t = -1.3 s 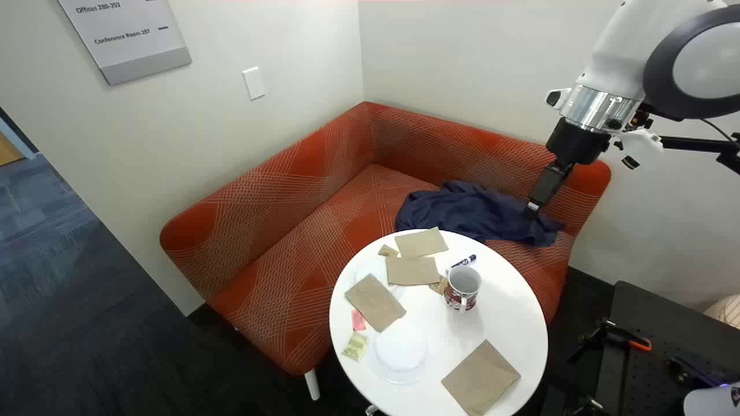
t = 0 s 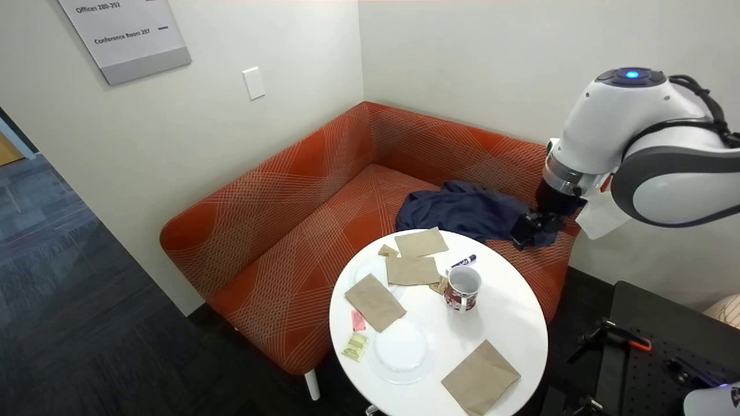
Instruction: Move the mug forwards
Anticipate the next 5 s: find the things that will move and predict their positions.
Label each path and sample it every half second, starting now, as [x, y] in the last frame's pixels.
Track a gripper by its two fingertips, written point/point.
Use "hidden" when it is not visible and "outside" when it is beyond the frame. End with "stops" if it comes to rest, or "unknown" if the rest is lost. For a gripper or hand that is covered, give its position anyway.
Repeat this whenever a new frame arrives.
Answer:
gripper: [546, 229]/[518, 246] [545, 247]/[516, 261] [529, 254]/[501, 265] [509, 259]/[481, 268] [489, 260]/[461, 269] [483, 267]/[455, 275] [487, 272]/[459, 279] [492, 277]/[464, 285] [488, 285]/[472, 290] [481, 287]/[479, 288] [481, 290]/[478, 291]

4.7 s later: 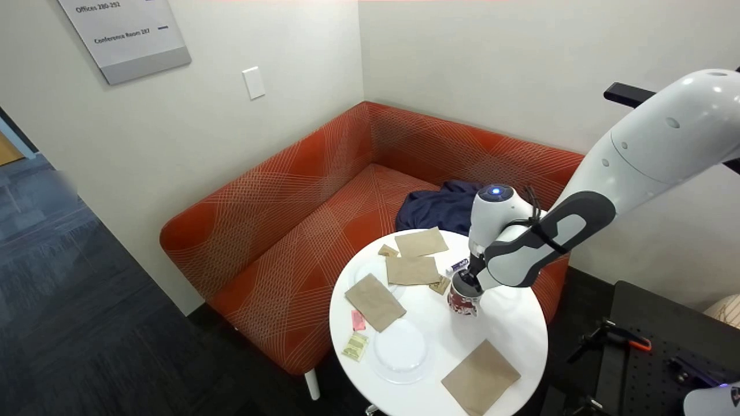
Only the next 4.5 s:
white mug with red pattern: [465, 294] [470, 300] [489, 303] [502, 307] [508, 310] [512, 312] [518, 315] stops
gripper: [481, 287]/[478, 288] [485, 294]/[482, 295] [505, 297]/[502, 298] [520, 300]/[517, 301] [525, 303]/[522, 304] [537, 310]/[529, 313] [553, 308]/[525, 316] [558, 284]/[525, 293] [567, 250]/[532, 260] [560, 231]/[531, 242]

